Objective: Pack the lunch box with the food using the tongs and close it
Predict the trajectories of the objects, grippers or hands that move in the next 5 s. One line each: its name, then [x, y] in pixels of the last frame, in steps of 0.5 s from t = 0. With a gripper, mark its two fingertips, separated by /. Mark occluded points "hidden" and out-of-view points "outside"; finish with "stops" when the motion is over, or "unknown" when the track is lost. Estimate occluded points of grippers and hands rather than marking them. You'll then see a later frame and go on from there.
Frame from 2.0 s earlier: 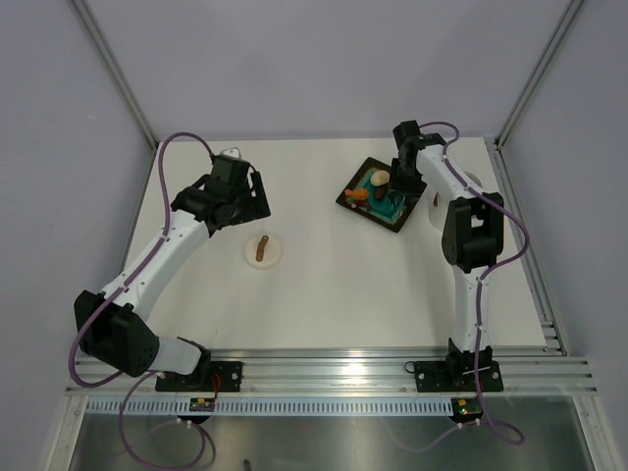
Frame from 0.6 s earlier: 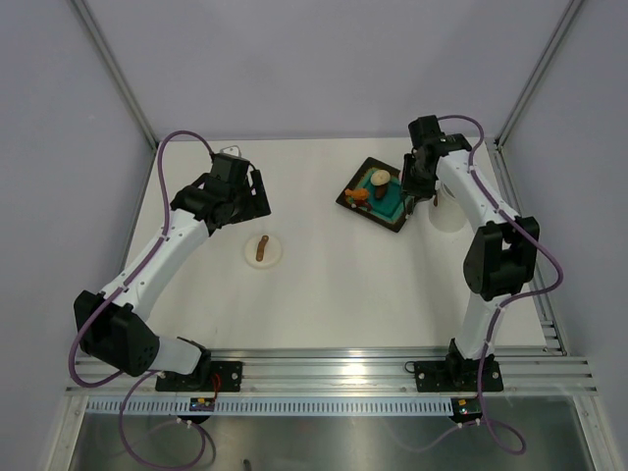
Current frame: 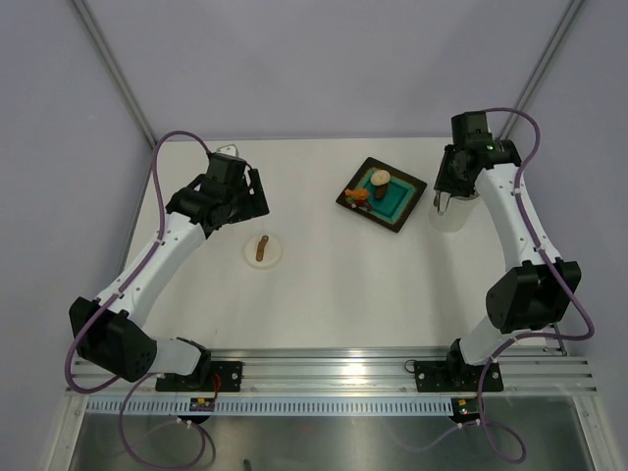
metal tongs with pink tips: [446, 192] [455, 204] [455, 206] [455, 205] [455, 205] [453, 186] [411, 198] [394, 210] [385, 210] [385, 206] [384, 202]
robot's left gripper: [235, 214]/[264, 207] [235, 214]/[263, 207] [235, 214]/[263, 207] [235, 214]/[263, 207] [235, 215]/[263, 207] [233, 214]/[262, 207] [224, 211]/[253, 203] [224, 211]/[253, 203] [222, 211]/[251, 202] stops
robot's right gripper: [440, 191]/[450, 194] [453, 204]/[462, 207] [452, 207]/[462, 210] [451, 207]/[463, 210] [451, 207]/[463, 211] [451, 189]/[457, 191] [405, 210]/[410, 211] [386, 222]/[395, 224] [378, 210]/[388, 212] stops

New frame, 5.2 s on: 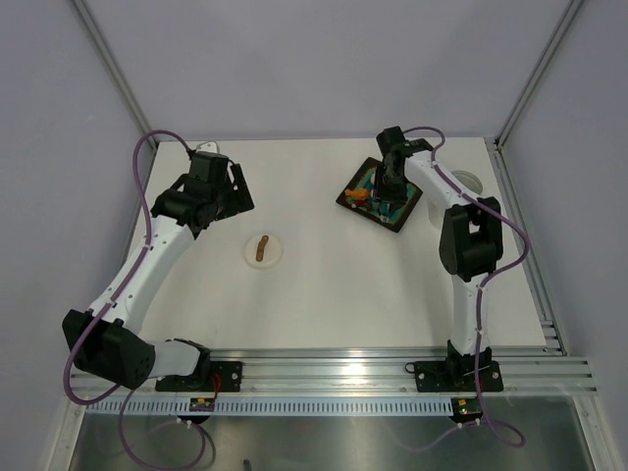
metal tongs with pink tips: [384, 200] [389, 203] [396, 204] [418, 197] [454, 191] [457, 202] [456, 205] [453, 202] [427, 185] [402, 200] [397, 209]
robot's right gripper: [378, 210]/[389, 211] [380, 210]/[387, 211] [391, 215]/[398, 215] [410, 200]/[418, 202] [455, 192]/[463, 195] [453, 207]/[461, 210] [451, 207]/[463, 211] [456, 206]/[457, 207] [425, 189]/[427, 190] [398, 205]/[404, 206] [394, 218]/[400, 219]

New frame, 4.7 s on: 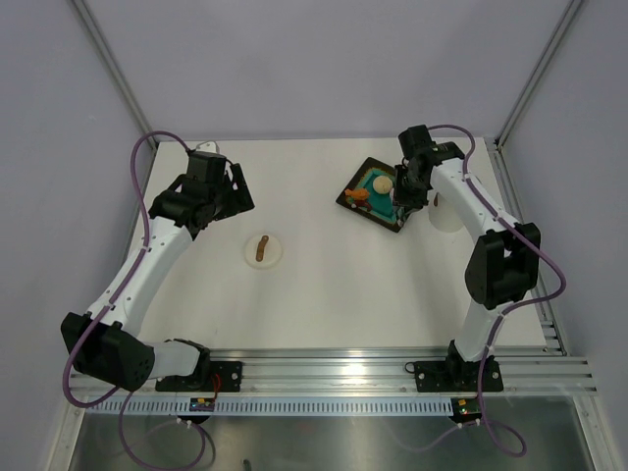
metal tongs with pink tips: [399, 205] [395, 211] [392, 214] [387, 211] [383, 205] [385, 201] [396, 196] [408, 192] [433, 194] [455, 204] [456, 212]
round cream bun: [383, 184] [383, 184] [383, 184] [383, 184] [383, 184] hidden hidden [413, 154] [438, 157] [465, 168] [466, 179]
robot's right gripper: [396, 211]/[403, 212] [391, 220]/[399, 221] [387, 222]/[396, 223] [381, 217]/[392, 218] [379, 212]/[391, 213] [381, 208]/[387, 209] [385, 214]/[388, 214] [397, 204]/[400, 204] [444, 195]/[448, 196] [457, 210]/[461, 212] [455, 214]/[459, 216]

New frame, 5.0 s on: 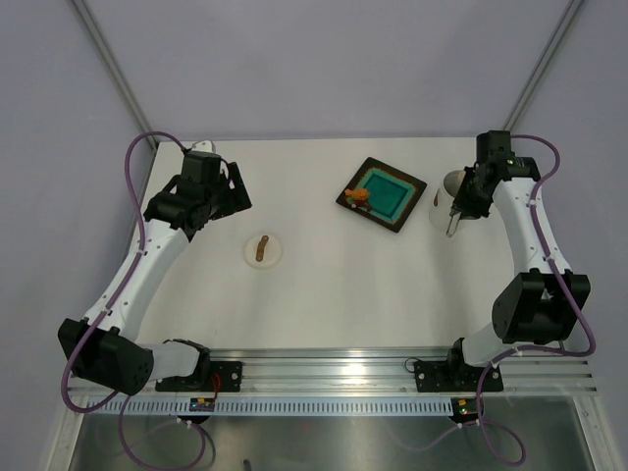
metal tongs with pink tips: [456, 212] [456, 212] [455, 212] [455, 212] [457, 208] [438, 202] [398, 216] [371, 221] [366, 217] [375, 220] [384, 223]
dark red curved food piece: [360, 204] [360, 204] [360, 204] [360, 204] [360, 204] [360, 204] [360, 204] [360, 204] [363, 204] [369, 204] [375, 204]
robot's right gripper: [455, 214]/[459, 216] [451, 215]/[459, 218] [450, 214]/[460, 218] [449, 214]/[461, 219] [452, 214]/[459, 217] [449, 199]/[452, 200] [389, 227]/[393, 227] [371, 229]/[374, 229] [357, 222]/[360, 222] [359, 227]/[362, 227] [380, 231]/[383, 232]

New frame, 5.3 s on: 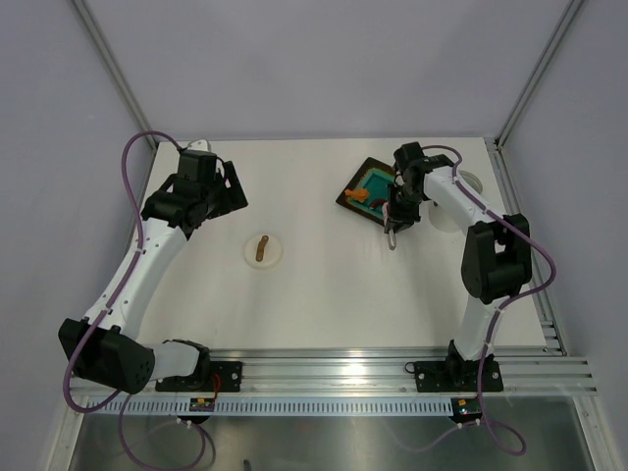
metal tongs with pink tips: [390, 225] [390, 221] [391, 217] [391, 213] [389, 215] [378, 218] [376, 220] [376, 221] [392, 211] [423, 193] [444, 202]
robot's right gripper: [389, 231]/[392, 232] [389, 232]/[392, 232] [383, 209]/[386, 210] [390, 219]/[393, 220] [392, 221]/[398, 221] [375, 224]/[386, 225] [374, 226]/[385, 227] [374, 228]/[381, 229] [379, 222]/[385, 223] [416, 197]/[422, 199] [445, 206]/[451, 208]

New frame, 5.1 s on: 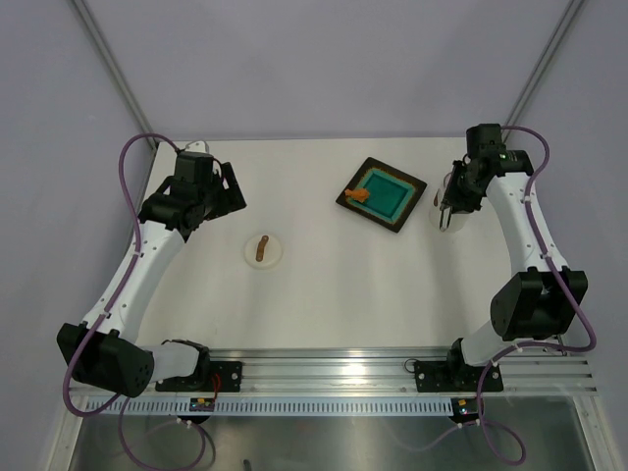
metal tongs with pink tips: [447, 204] [453, 210] [448, 203] [441, 195] [418, 199] [380, 212] [362, 209] [363, 202] [379, 198] [383, 205] [381, 216]
orange fried chicken piece: [357, 194] [357, 194] [357, 194] [357, 194] [357, 194] [357, 194] [357, 193] [365, 190] [376, 187] stops
robot's right gripper: [445, 208]/[451, 210] [449, 214]/[455, 216] [448, 213]/[456, 216] [447, 212]/[453, 214] [396, 205]/[401, 205] [384, 222]/[389, 223] [358, 214]/[362, 214] [362, 209]/[365, 210] [374, 205]/[378, 206] [385, 219]/[392, 220] [378, 221]/[389, 222]

